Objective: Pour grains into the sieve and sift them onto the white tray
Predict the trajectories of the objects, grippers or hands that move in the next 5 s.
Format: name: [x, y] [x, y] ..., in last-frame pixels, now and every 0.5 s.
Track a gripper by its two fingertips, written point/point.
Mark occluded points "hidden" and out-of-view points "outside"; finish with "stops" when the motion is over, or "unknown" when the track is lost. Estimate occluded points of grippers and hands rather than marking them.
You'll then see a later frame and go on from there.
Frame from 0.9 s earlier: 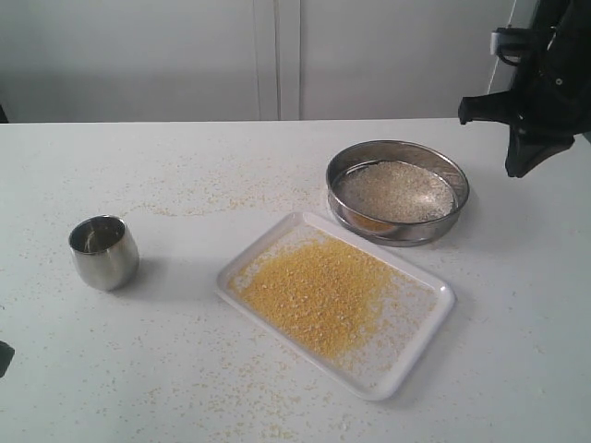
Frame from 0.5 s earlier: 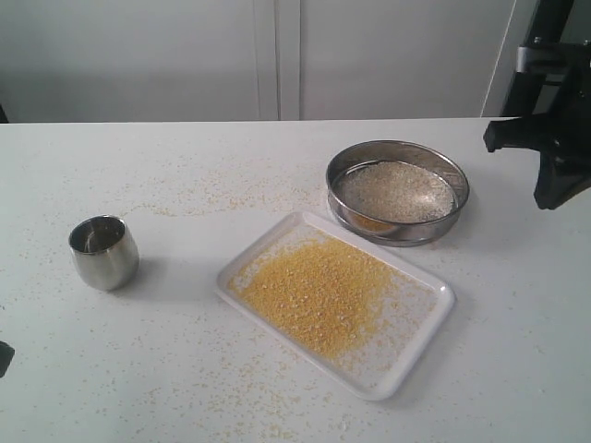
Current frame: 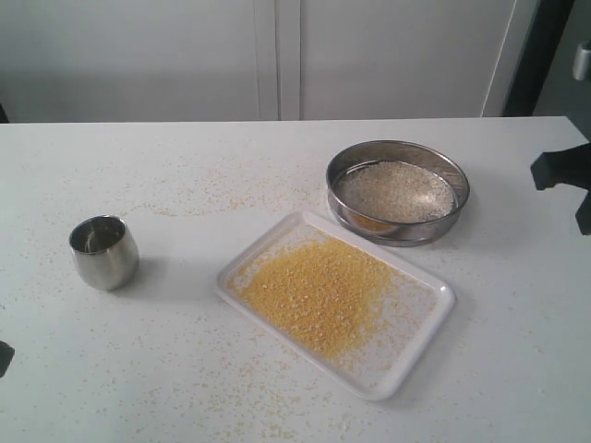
robot's right gripper: [585, 223]/[585, 223] outside outside outside outside outside outside outside stops

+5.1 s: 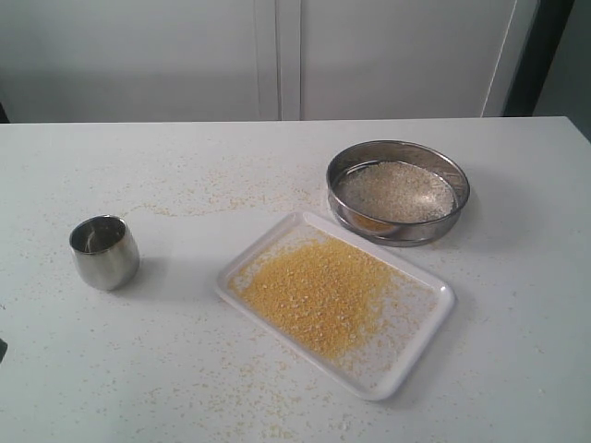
robot's left gripper: outside/[1, 351] outside outside outside outside outside stops

